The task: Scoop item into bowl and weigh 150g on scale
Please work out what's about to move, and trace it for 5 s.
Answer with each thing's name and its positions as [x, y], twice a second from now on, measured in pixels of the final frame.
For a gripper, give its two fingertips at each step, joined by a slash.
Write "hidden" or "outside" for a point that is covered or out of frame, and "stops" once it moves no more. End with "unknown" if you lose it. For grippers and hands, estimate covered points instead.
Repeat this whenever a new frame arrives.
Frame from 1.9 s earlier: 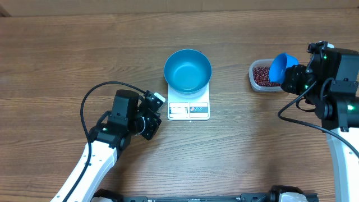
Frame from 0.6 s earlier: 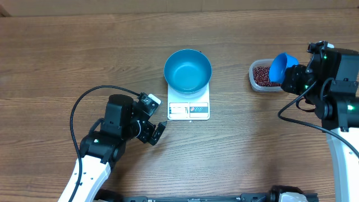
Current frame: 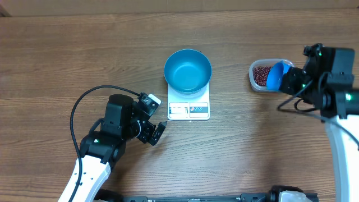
blue scoop: [279, 76] [281, 71] [282, 69] [283, 69] [283, 69] [283, 69] [288, 65] [287, 69] [284, 73] [280, 74] [275, 75]
robot's right gripper: [285, 79]/[285, 79] [285, 69]/[285, 69] [287, 68]/[287, 68] [288, 68]/[288, 68] [288, 68]/[288, 68] [288, 68]/[288, 68] [291, 64]/[291, 64] [289, 65]/[289, 65] [284, 69]/[284, 69] [277, 75]/[277, 75] [271, 77]/[271, 77]

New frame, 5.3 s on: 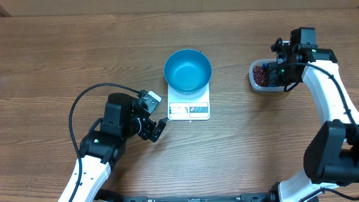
blue scoop: [274, 75] [272, 75] [270, 75] [266, 75] [271, 75] [278, 74] [283, 70] [280, 62] [261, 61] [231, 64] [207, 66]
robot's right gripper: [270, 78]/[270, 78] [267, 80]/[267, 80] [263, 80]/[263, 80] [267, 81]/[267, 81] [280, 80]/[280, 80] [285, 80]/[285, 80] [292, 78]/[292, 78] [292, 70]/[292, 70] [274, 65]/[274, 65] [238, 71]/[238, 71] [215, 72]/[215, 72]

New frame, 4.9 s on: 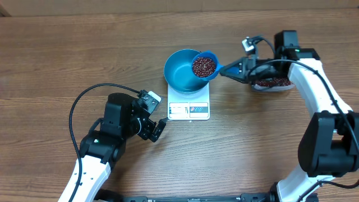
blue scoop: [208, 66] [203, 67] [198, 67] [194, 68] [194, 68] [194, 67] [195, 67] stops
robot's right gripper: [220, 72]/[220, 72] [205, 70]/[205, 70] [201, 69]/[201, 69] [203, 68]/[203, 68] [199, 68]/[199, 68] stops

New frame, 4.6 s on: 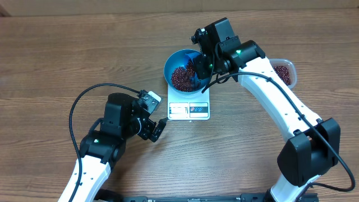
blue scoop: [196, 66] [197, 66] [198, 65] [200, 62] [201, 59] [198, 59] [193, 59] hidden [237, 39] [269, 43] [283, 58]
robot's right gripper: [198, 67]/[198, 67] [200, 66]/[200, 66] [201, 65]/[201, 65] [202, 62]/[202, 62] [204, 60]/[204, 60] [199, 63]/[199, 63] [194, 65]/[194, 65] [191, 68]/[191, 68] [227, 46]/[227, 46] [276, 45]/[276, 45] [284, 60]/[284, 60]

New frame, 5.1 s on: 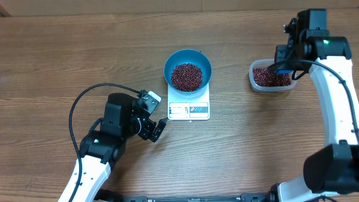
blue scoop: [285, 61] [284, 68] [282, 72] [280, 73] [275, 74] [271, 74] [268, 75] [266, 74] [266, 74] [269, 73] [274, 72]
robot's right gripper: [284, 62]/[284, 62] [286, 70]/[286, 70] [282, 73]/[282, 73] [277, 77]/[277, 77] [274, 78]/[274, 78] [266, 79]/[266, 79] [263, 81]/[263, 81] [261, 80]/[261, 80] [263, 78]/[263, 78] [274, 76]/[274, 76] [281, 75]/[281, 75]

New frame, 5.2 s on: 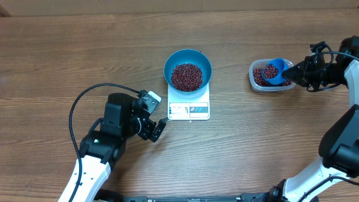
blue scoop: [275, 72] [274, 70] [276, 67] [259, 63] [225, 57] [203, 61] [200, 62] [198, 63] [199, 64] [199, 61] [198, 58]
robot's right gripper: [283, 75]/[283, 75] [283, 74]/[283, 74] [285, 73]/[285, 73] [268, 69]/[268, 69] [235, 61]/[235, 61] [213, 64]/[213, 64] [203, 65]/[203, 65] [202, 65]/[202, 65] [201, 65]/[201, 65] [201, 63]/[201, 63] [201, 61]/[201, 61]

